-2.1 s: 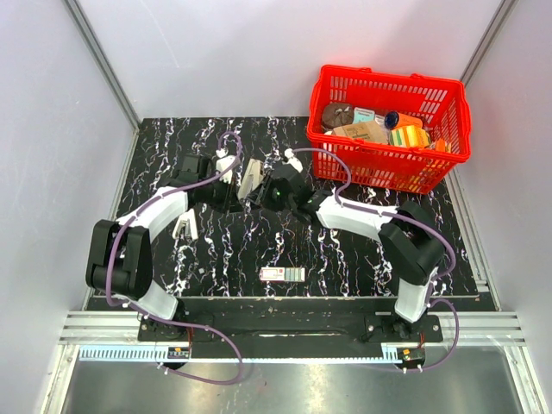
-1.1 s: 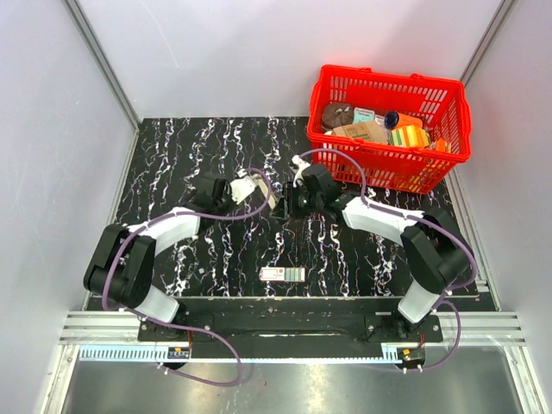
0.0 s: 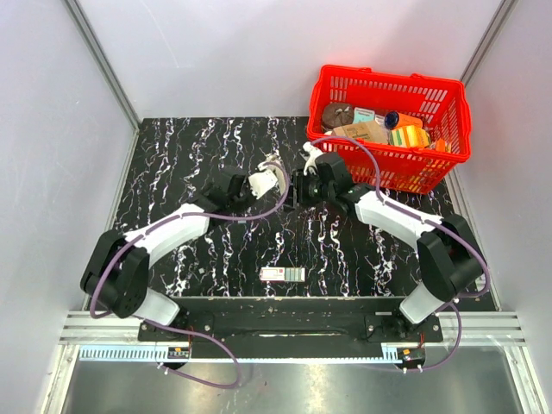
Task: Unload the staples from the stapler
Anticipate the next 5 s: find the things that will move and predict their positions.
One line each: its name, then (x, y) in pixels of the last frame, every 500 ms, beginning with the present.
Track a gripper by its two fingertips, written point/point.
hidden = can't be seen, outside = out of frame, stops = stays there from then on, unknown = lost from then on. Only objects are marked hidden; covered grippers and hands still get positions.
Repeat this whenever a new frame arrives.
beige and black stapler: (278, 179) (291, 196) (297, 198) (295, 199) (291, 205) stops
left gripper: (271, 185)/(267, 195) (262, 197)/(253, 205) (243, 200)/(231, 206) (225, 204)/(213, 211) (214, 213)/(202, 221) (190, 210)/(180, 221) (173, 200)/(167, 213) (169, 195)/(166, 210) stops
right gripper: (284, 195)/(285, 208) (294, 192)/(298, 204) (298, 189)/(302, 199) (293, 191)/(299, 204) (286, 198)/(294, 215) (266, 178)/(278, 199) (241, 178)/(254, 194) (226, 204)/(242, 218) (214, 217)/(235, 230) (212, 220)/(231, 231) (212, 218)/(230, 227)

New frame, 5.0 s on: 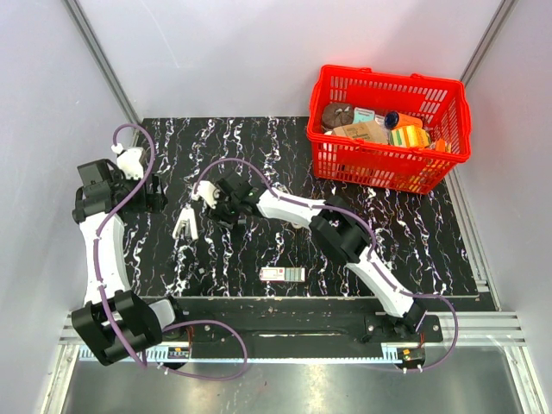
left gripper: (166, 198)/(162, 212) (165, 202)/(161, 215) (166, 205)/(161, 218) (168, 207)/(162, 220) (171, 210)/(164, 223) (172, 211)/(163, 224) (171, 215)/(161, 229) (170, 224)/(161, 237) (172, 231)/(163, 243) stops
right gripper: (212, 217)/(229, 227) (213, 219)/(225, 228) (219, 225)/(230, 234) (225, 230)/(236, 241) (227, 230)/(236, 239) (234, 232)/(241, 238) (260, 242)/(266, 246) (291, 262)/(297, 266) (282, 273)/(289, 276) stops

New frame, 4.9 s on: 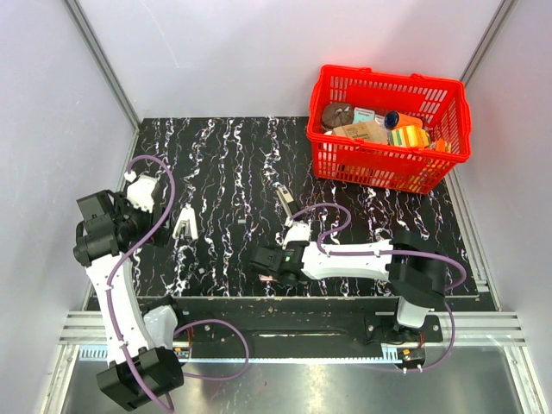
left gripper: (171, 233)/(163, 246) (171, 233)/(163, 246) (171, 233)/(163, 246) (171, 233)/(163, 246) (171, 233)/(163, 246) (171, 234)/(163, 247) (172, 235)/(164, 247) (173, 237)/(165, 250) (213, 227)/(202, 242) (241, 218)/(224, 234) (248, 215)/(233, 225)
right gripper: (282, 273)/(289, 277) (282, 273)/(289, 277) (281, 274)/(289, 278) (280, 274)/(289, 278) (279, 274)/(289, 278) (278, 273)/(289, 278) (278, 273)/(289, 278) (275, 270)/(287, 276) (288, 230)/(297, 238) (307, 229)/(315, 236) (311, 226)/(320, 234)

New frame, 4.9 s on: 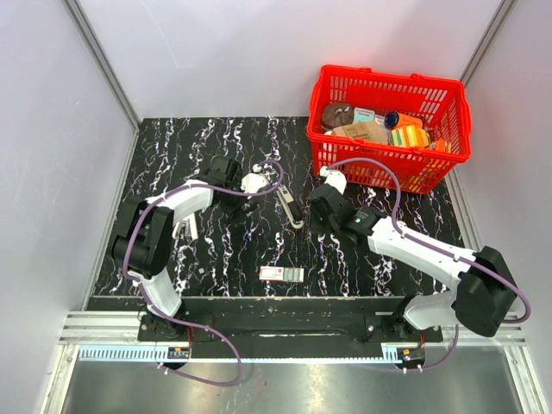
left gripper: (247, 214)/(233, 224) (253, 216)/(235, 228) (258, 216)/(237, 227) (257, 214)/(237, 223) (249, 213)/(235, 220) (246, 215)/(235, 219) stops

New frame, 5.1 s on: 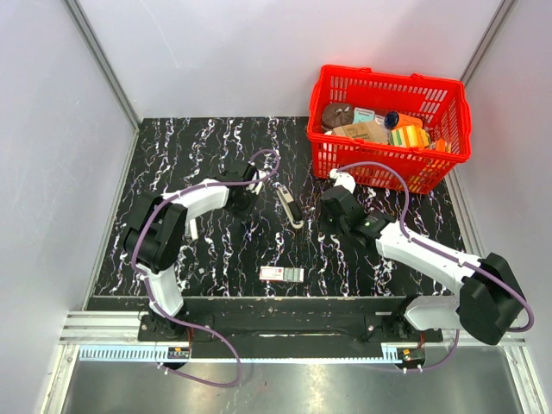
small grey staple strip: hidden hidden (275, 175) (273, 179) (273, 183) (273, 186) (273, 186) (273, 187) (273, 188) (280, 227) (274, 231)
left gripper: (247, 216)/(241, 217) (262, 195)/(258, 196) (274, 172)/(274, 176) (271, 176)/(270, 180) (272, 180)/(271, 184) (273, 184)/(273, 188) (273, 184)/(273, 187) (273, 184)/(272, 188) (273, 185)/(272, 189) (274, 190)/(270, 194) (274, 206)/(259, 209)
right gripper: (320, 224)/(329, 233) (305, 209)/(315, 220) (281, 183)/(292, 197) (278, 176)/(286, 186) (275, 172)/(281, 181) (273, 171)/(277, 178) (275, 172)/(278, 179) (273, 174)/(277, 179) (272, 174)/(276, 179) (278, 178)/(282, 185) (296, 191)/(304, 203)

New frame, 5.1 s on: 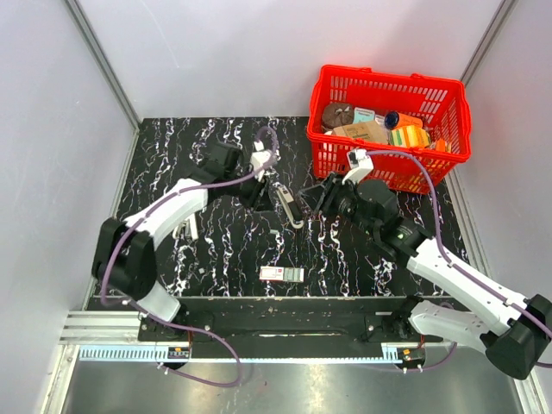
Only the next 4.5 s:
small grey staple strip: (273, 232) hidden hidden hidden hidden hidden (263, 191) (267, 157) stops
left gripper: (274, 209)/(258, 211) (285, 226)/(266, 233) (282, 231)/(265, 236) (279, 233)/(266, 236) (277, 231)/(270, 233) (273, 228)/(267, 229) (267, 193)/(264, 197) (267, 155)/(266, 158) stops
right gripper: (298, 192)/(307, 205) (322, 209)/(321, 224) (329, 210)/(326, 224) (329, 208)/(326, 223) (329, 206)/(327, 221) (319, 200)/(324, 213) (298, 182)/(305, 191) (279, 176)/(284, 183) (271, 166)/(274, 173) (264, 162)/(269, 168)

